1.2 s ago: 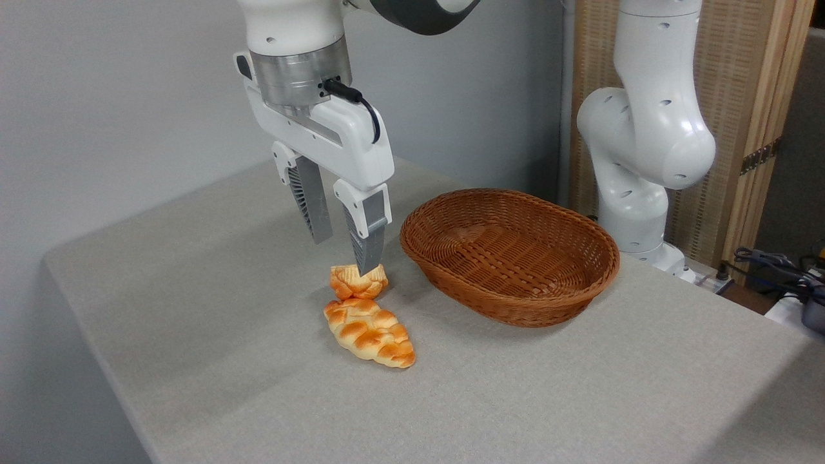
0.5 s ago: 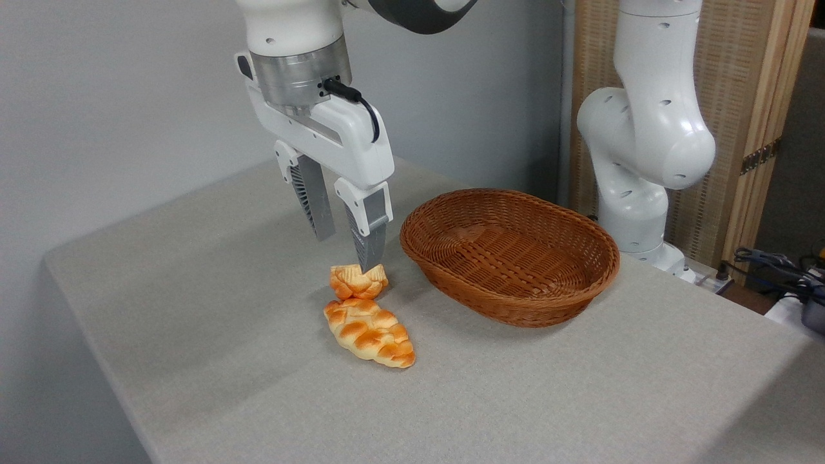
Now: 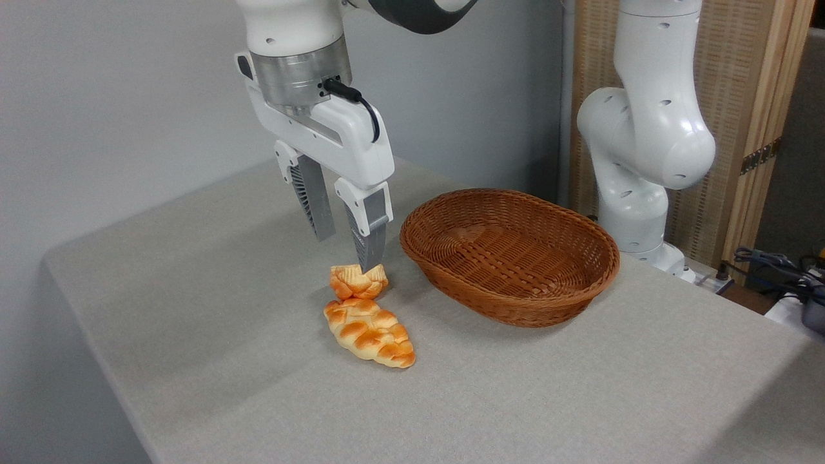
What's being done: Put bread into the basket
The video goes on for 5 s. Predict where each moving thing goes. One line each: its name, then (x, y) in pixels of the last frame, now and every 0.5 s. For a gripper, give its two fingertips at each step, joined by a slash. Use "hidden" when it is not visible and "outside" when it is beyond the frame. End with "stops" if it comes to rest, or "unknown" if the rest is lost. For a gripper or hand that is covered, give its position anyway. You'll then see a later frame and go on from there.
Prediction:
robot gripper: (326, 237)/(370, 269) (326, 236)/(370, 269) (327, 236)/(371, 269) (327, 236)/(371, 269) (327, 236)/(371, 269) (327, 237)/(371, 269) (327, 237)/(371, 269) (331, 236)/(375, 269) (340, 239)/(383, 272) (356, 246)/(397, 280) (363, 252)/(392, 285)

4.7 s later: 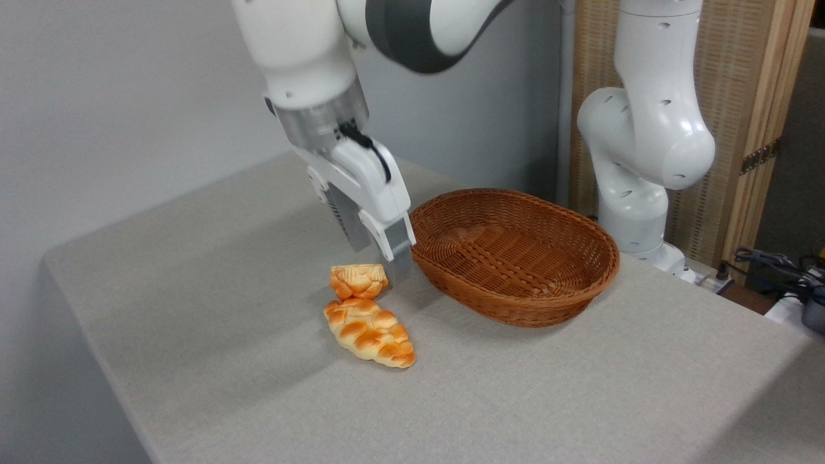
round knotted bread roll: (358, 281) (358, 281) (358, 281) (358, 281) (357, 278) (355, 267) (367, 235) (399, 213) (430, 227) (451, 237) (455, 239)
robot gripper: (362, 249)/(402, 284) (364, 253)/(386, 286) (362, 261)/(373, 293) (361, 267)/(368, 296) (359, 269)/(364, 289) (357, 259)/(361, 274) (367, 225)/(374, 238) (399, 200)/(407, 212) (429, 203)/(439, 216) (433, 208)/(447, 227) (384, 218)/(407, 249)

